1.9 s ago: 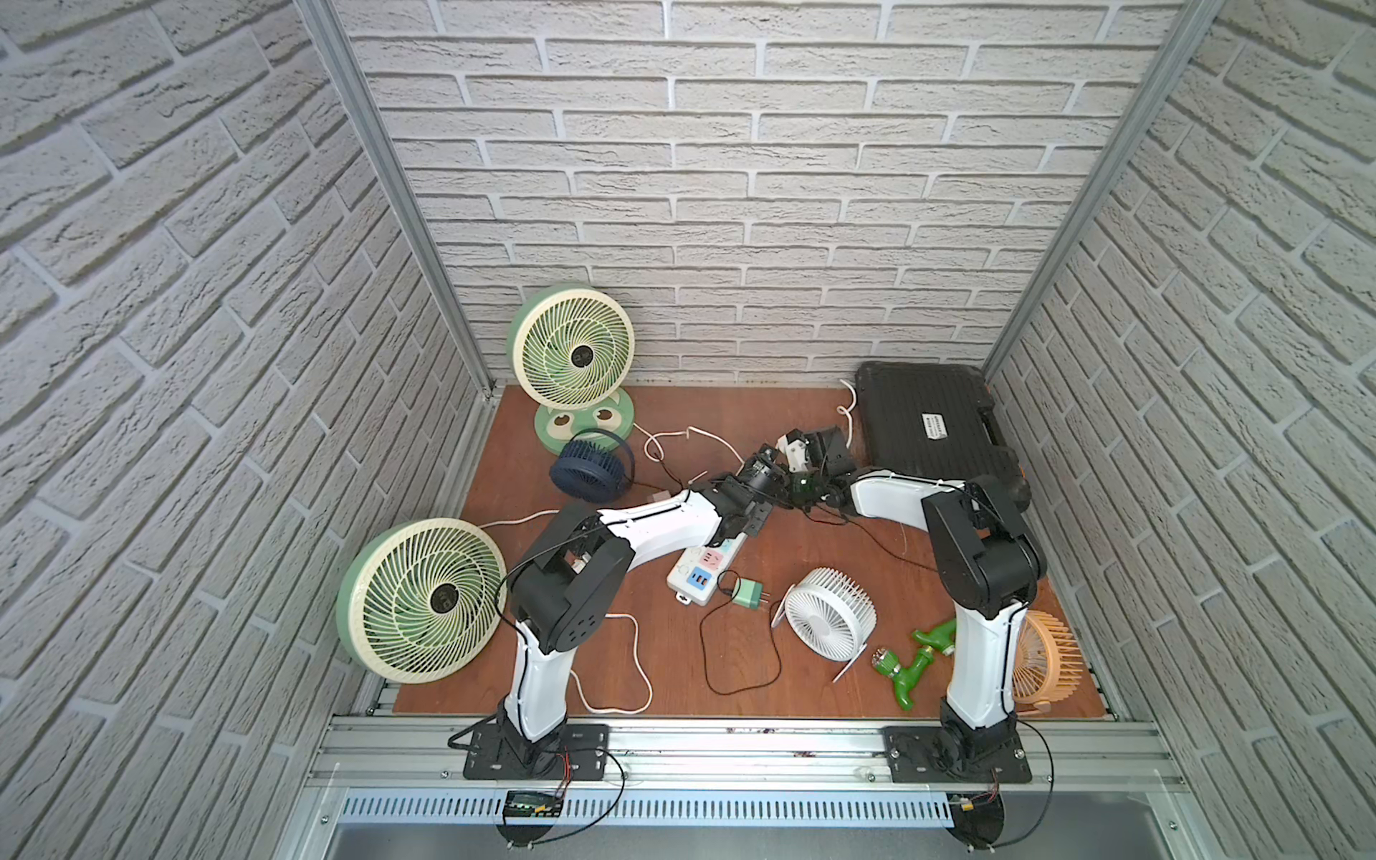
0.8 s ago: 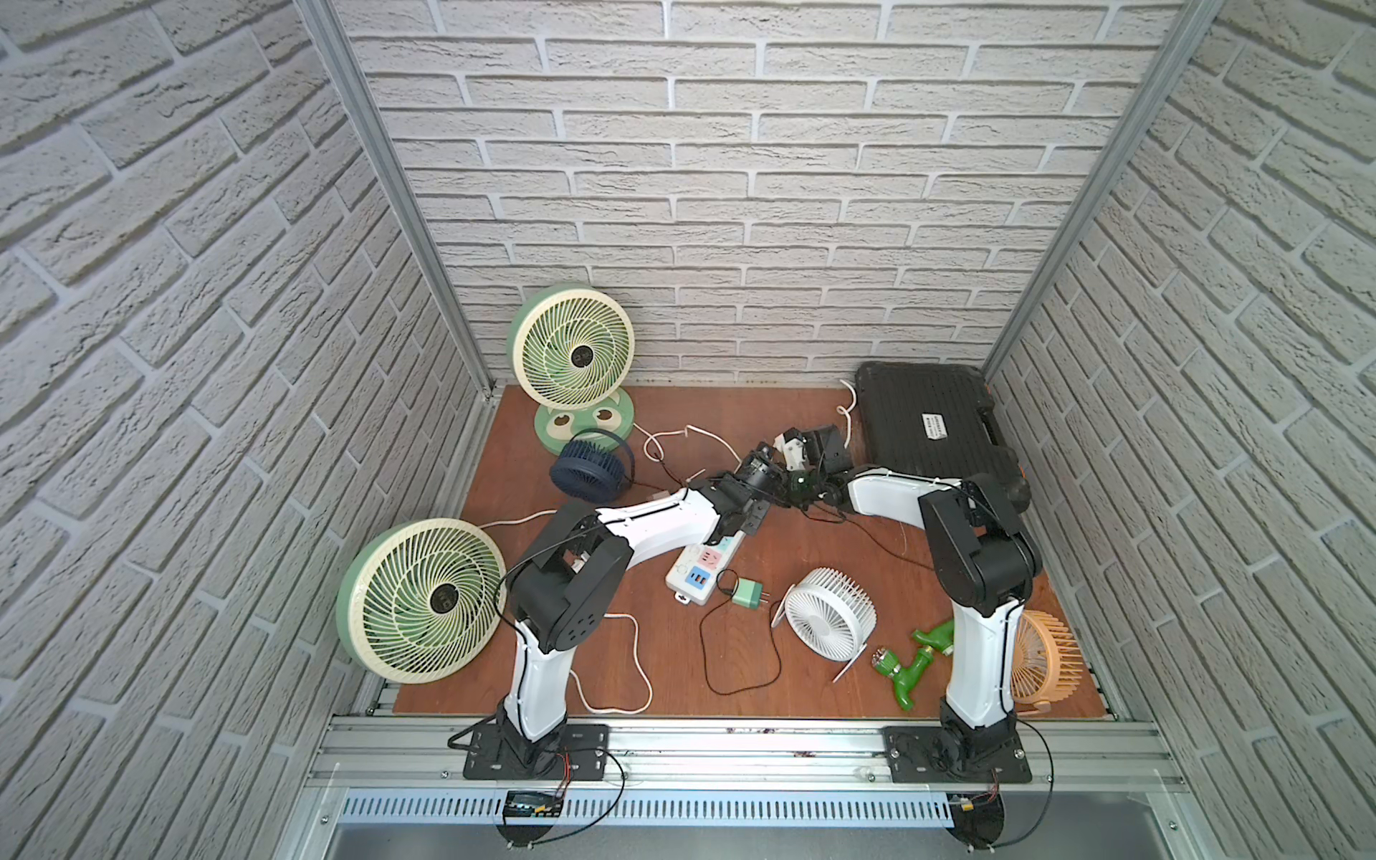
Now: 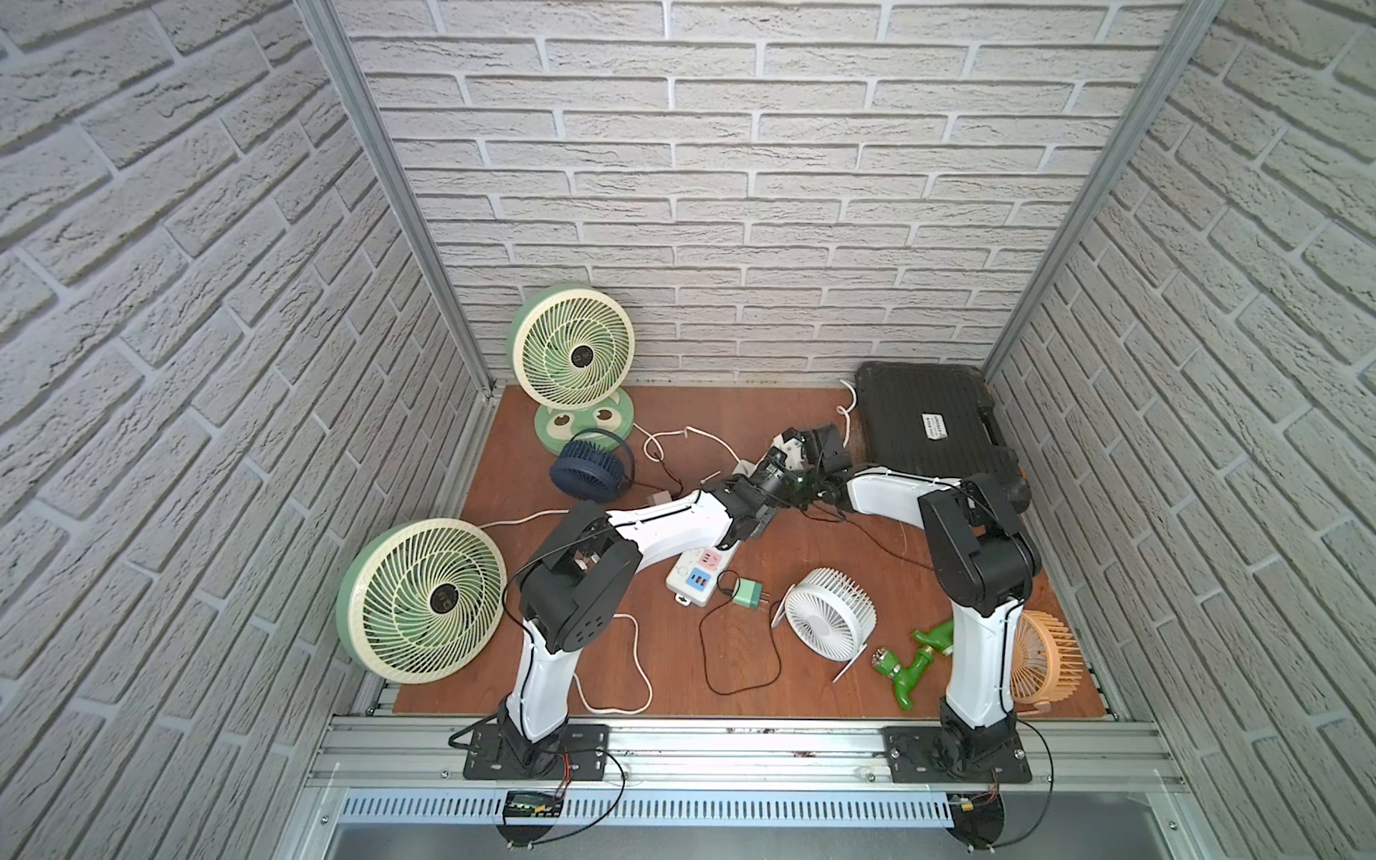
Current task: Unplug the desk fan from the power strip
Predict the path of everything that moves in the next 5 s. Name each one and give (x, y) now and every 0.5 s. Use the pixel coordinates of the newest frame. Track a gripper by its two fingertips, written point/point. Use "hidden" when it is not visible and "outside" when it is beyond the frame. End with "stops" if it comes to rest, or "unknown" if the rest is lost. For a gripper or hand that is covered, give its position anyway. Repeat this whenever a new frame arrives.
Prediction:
yellow plug adapter: hidden hidden hidden hidden hidden hidden (849, 514) (869, 534) (880, 550) (872, 549) (866, 548)
robot's left gripper: (740, 499)/(752, 507) (737, 498)/(749, 504) (732, 497)/(744, 502) (744, 495)/(756, 503) (737, 497)/(750, 503) (751, 499)/(764, 504) (813, 501)/(825, 507) (871, 539)/(883, 546) (878, 547)/(889, 554) (849, 539)/(873, 555) (781, 487)/(810, 502)
robot's right gripper: (751, 492)/(751, 492) (750, 492)/(751, 492) (750, 492)/(751, 492) (750, 492)/(750, 492) (755, 502)/(755, 502) (786, 483)/(787, 483) (855, 464)/(855, 465) (883, 470)/(884, 470) (885, 471)/(886, 471) (883, 473)/(884, 473) (849, 476)/(849, 476)

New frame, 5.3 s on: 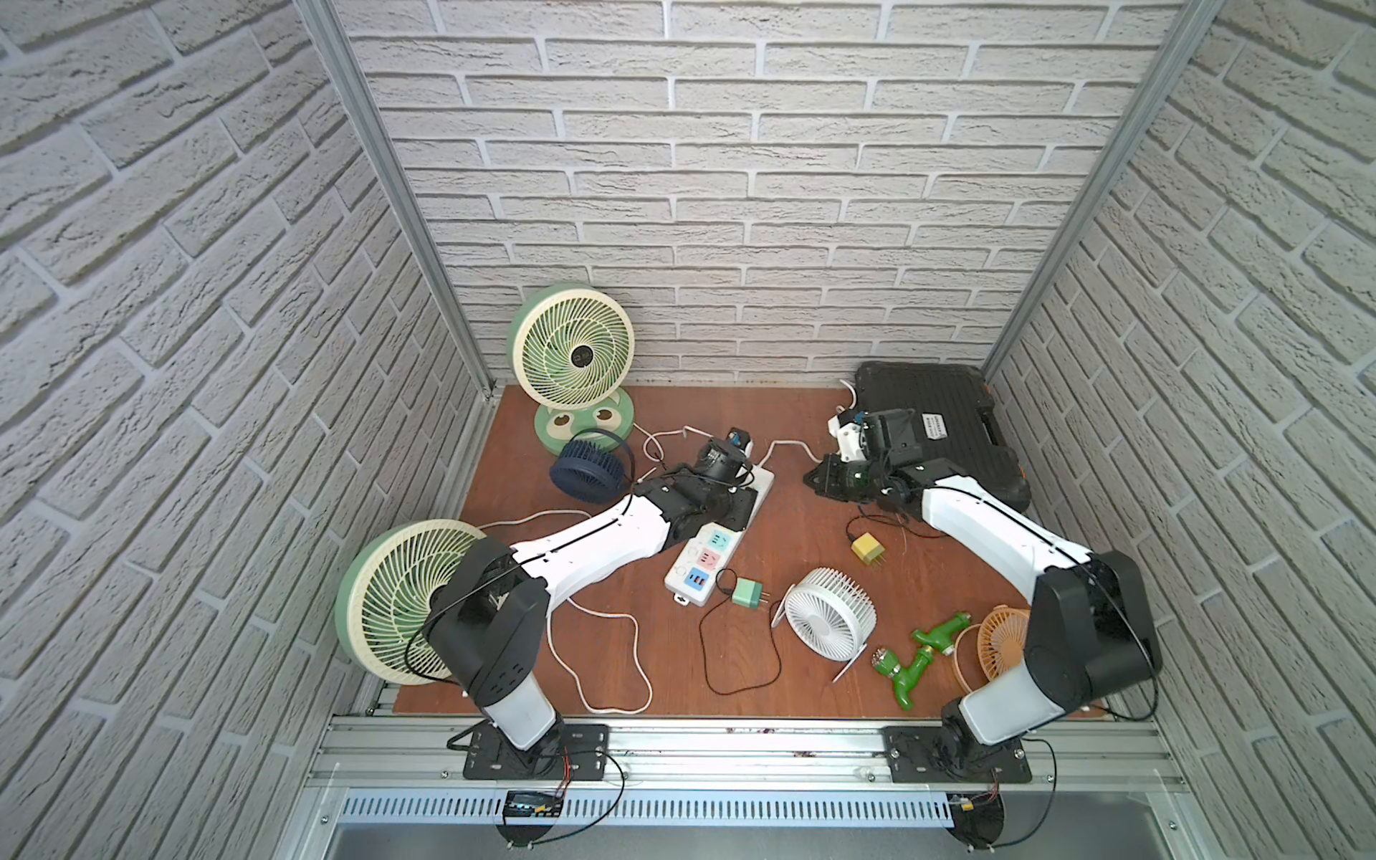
robot's right gripper: (804, 480)/(805, 480) (764, 477)/(765, 478) stops

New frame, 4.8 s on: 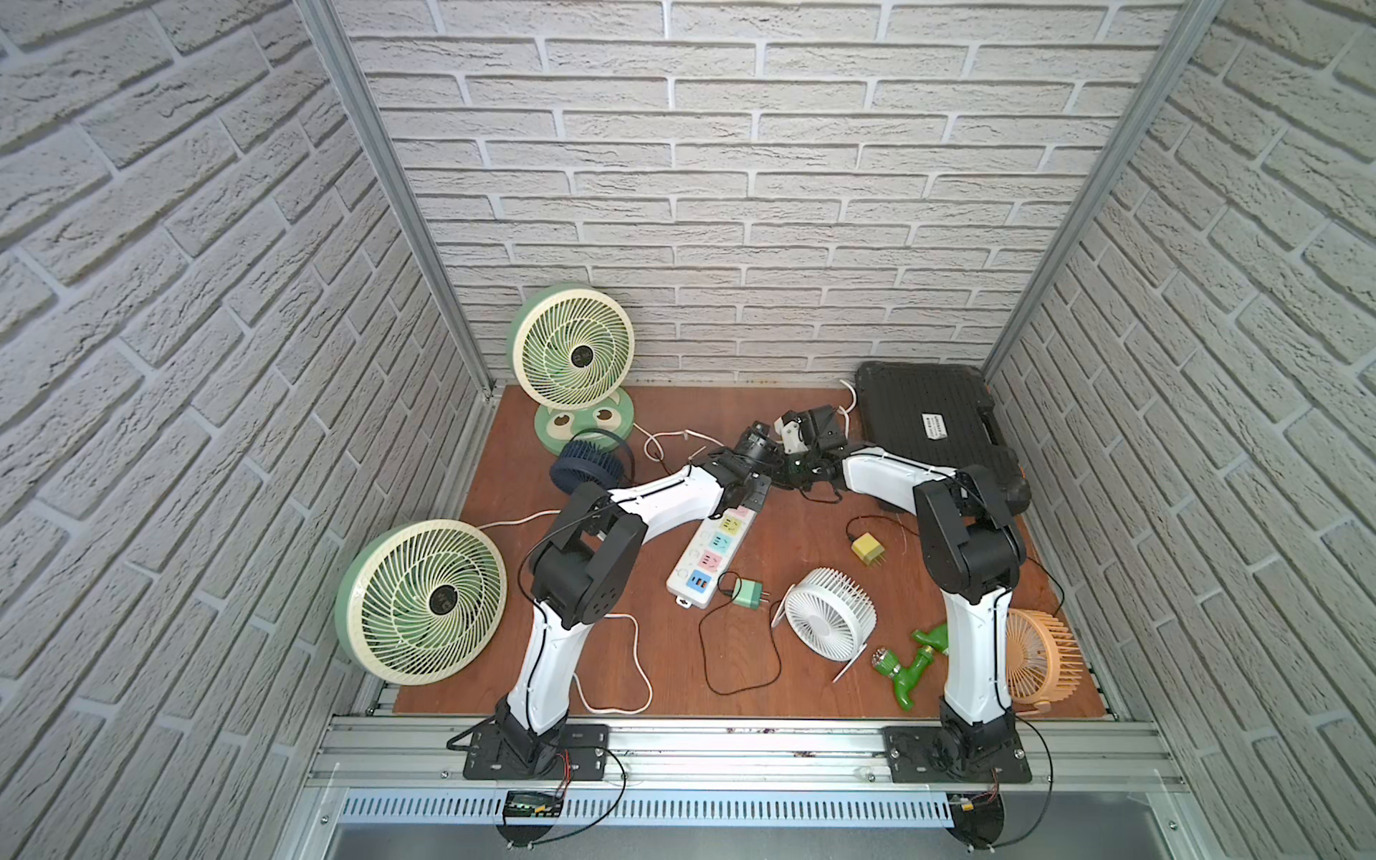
robot's left gripper: (745, 482)/(750, 484) (738, 471)/(744, 472) (702, 437)/(708, 437) (671, 421)/(677, 421) (660, 430)/(665, 430) (655, 438)/(665, 438) (642, 442)/(671, 441) (608, 438)/(654, 441) (553, 473)/(603, 476) (546, 486)/(594, 490) (552, 501)/(599, 506)
robot's right gripper: (757, 476)/(758, 476) (756, 476)/(757, 476) (757, 479)/(757, 479) (770, 459)/(771, 459) (795, 471)/(795, 471) (813, 487)/(815, 487) (841, 475)/(853, 481) (862, 474)/(892, 484) (875, 492)/(921, 499) (873, 497)/(920, 498) (867, 501)/(914, 497)

